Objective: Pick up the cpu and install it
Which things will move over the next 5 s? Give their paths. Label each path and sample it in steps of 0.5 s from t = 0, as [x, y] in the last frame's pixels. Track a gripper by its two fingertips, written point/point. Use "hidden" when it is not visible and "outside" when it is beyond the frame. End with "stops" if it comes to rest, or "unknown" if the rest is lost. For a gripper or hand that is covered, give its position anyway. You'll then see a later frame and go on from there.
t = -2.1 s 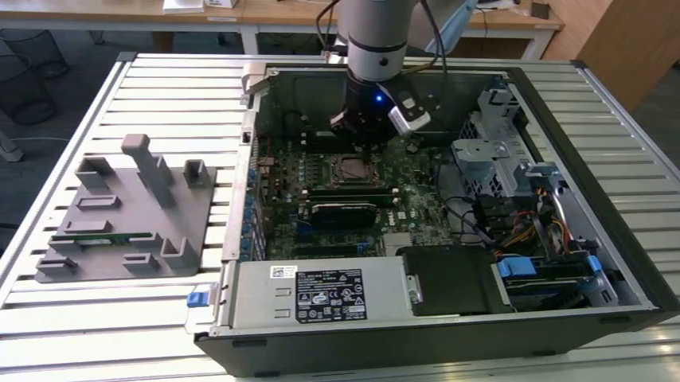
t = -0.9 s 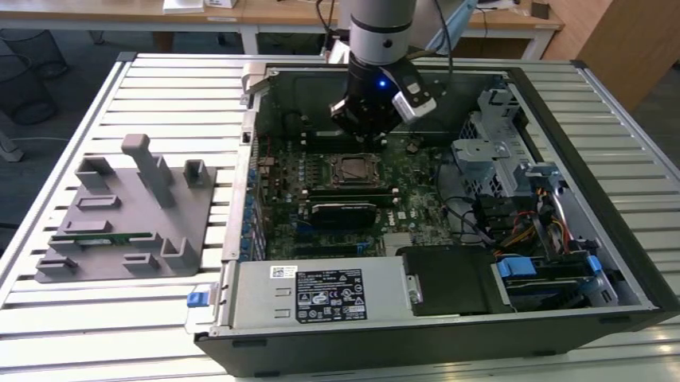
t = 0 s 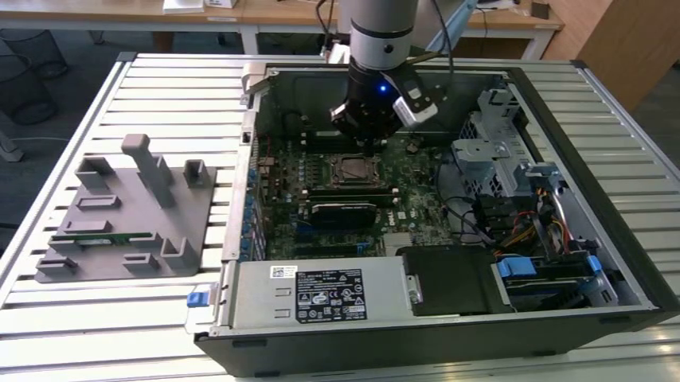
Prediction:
gripper: [365, 159]/[365, 159] [366, 165]/[366, 165] [367, 169]/[367, 169] [367, 169]/[367, 169] [367, 170]/[367, 170] [368, 173]/[367, 173] stops

